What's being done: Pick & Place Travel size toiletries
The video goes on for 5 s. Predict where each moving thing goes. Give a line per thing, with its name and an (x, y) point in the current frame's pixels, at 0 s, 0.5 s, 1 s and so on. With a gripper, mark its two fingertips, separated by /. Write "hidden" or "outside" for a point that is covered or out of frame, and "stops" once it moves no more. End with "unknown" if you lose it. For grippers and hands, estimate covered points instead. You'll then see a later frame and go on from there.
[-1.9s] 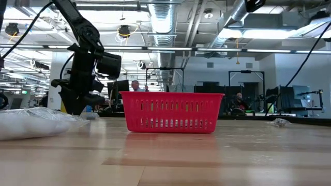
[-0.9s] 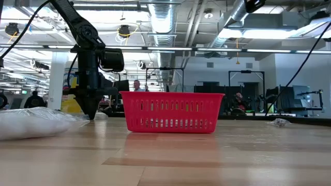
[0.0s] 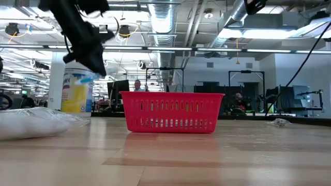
blue toothbrush in clear wrapper: (93, 77) (112, 54) (123, 35) (128, 3) hidden hidden hidden hidden hidden hidden hidden
robot's left gripper: (105, 77)/(105, 76) (120, 54)/(120, 53) (132, 30)/(133, 29) outside outside outside outside outside outside outside outside

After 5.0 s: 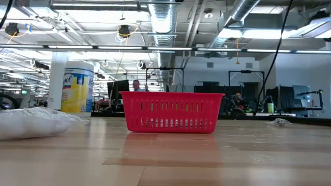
blue toothbrush in clear wrapper: hidden hidden hidden hidden hidden hidden hidden hidden (155, 1) (160, 10) (174, 33)
robot's left gripper: outside outside outside outside outside outside outside outside outside (164, 11)/(164, 10) (174, 37)/(174, 37)
robot's right gripper: outside outside outside outside outside outside outside outside outside (228, 3)/(227, 8) (240, 5)/(239, 12)

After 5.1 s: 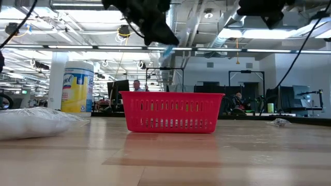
blue toothbrush in clear wrapper: (178, 38) (177, 56) (167, 63) (165, 71) (160, 82) (158, 84) (159, 92) hidden hidden hidden hidden
robot's left gripper: (179, 45)/(179, 44) (180, 56)/(180, 55) (164, 67)/(165, 67) (163, 76)/(163, 76) (156, 85)/(156, 85) (155, 87)/(155, 87) (156, 96)/(156, 96) (156, 100)/(156, 100) (156, 100)/(157, 100) stops
robot's right gripper: (242, 5)/(240, 12) outside outside outside outside outside outside stops

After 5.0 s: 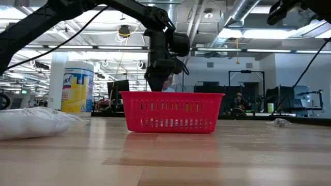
robot's left gripper: (156, 98)/(158, 98) (179, 87)/(180, 87) (177, 101)/(177, 101) (173, 110)/(173, 110) (177, 86)/(177, 86) (178, 48)/(178, 48) (160, 38)/(160, 38) (137, 43)/(137, 43) (123, 44)/(123, 44) (100, 38)/(100, 38) (69, 21)/(69, 21)

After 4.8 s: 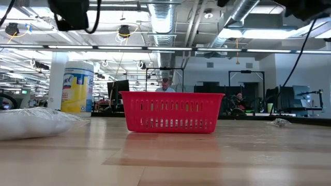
clear bag of cotton balls: (32, 123) (32, 123) (32, 123) (32, 123) (32, 123) (32, 123) (32, 123) (32, 123) (32, 123) (40, 124) (45, 125)
robot's left gripper: (83, 29)/(83, 29) (45, 8)/(44, 8) outside outside outside outside outside outside outside outside (30, 95)/(31, 93)

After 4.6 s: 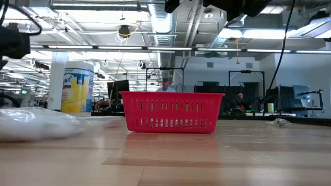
clear bag of cotton balls: (41, 125) (45, 126) (49, 126) (59, 128) (76, 129) (86, 130) stops
white Vanity Pack sachet: hidden hidden hidden (33, 116) (45, 113) (59, 90) (75, 48) hidden hidden hidden hidden
robot's left gripper: outside (34, 95)/(36, 93) (25, 126)/(44, 112) (33, 121)/(49, 103) (37, 114)/(46, 101) (45, 88)/(45, 88) (67, 4)/(67, 4) outside outside outside outside

